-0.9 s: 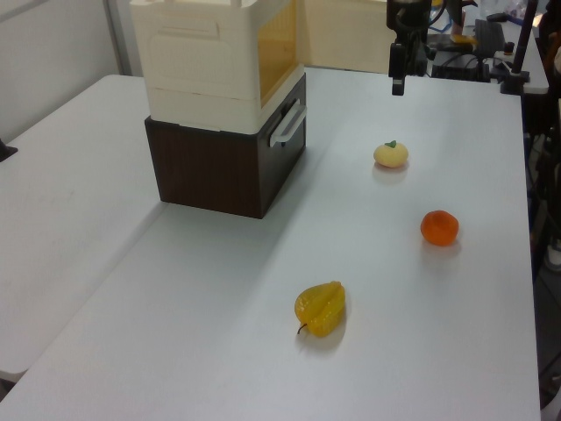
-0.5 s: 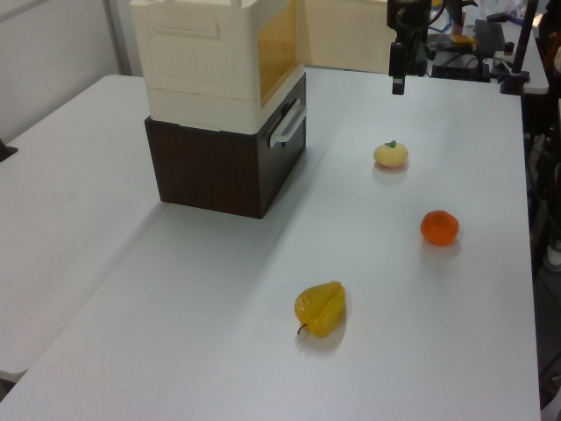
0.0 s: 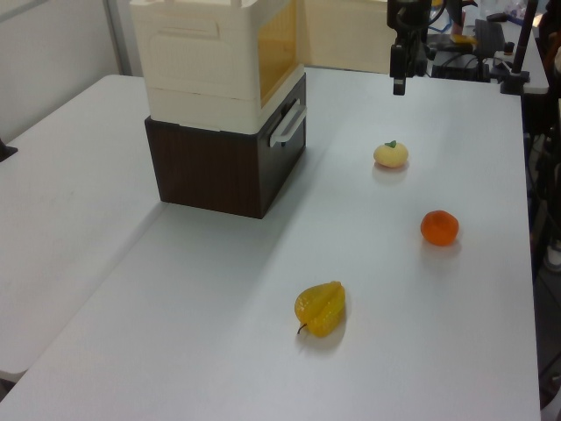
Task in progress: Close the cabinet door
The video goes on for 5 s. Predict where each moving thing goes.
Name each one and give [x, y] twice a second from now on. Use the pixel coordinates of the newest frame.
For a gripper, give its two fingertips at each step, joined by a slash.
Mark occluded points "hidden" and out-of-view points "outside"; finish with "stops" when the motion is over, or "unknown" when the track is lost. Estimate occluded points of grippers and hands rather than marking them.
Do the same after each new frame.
cream cabinet door with orange handle: [359, 33] [359, 33] [359, 33] [359, 34] [359, 34] [359, 34] [353, 38] [326, 46] [283, 50] stops
gripper: [407, 79]/[399, 96] [403, 91]/[403, 91] [401, 64]/[401, 64] [404, 0]/[404, 0] outside [402, 3]/[401, 3] [382, 11]/[382, 11] [339, 26]/[339, 26] [306, 28]/[306, 28] [314, 38]/[313, 38] [366, 70]/[366, 71]

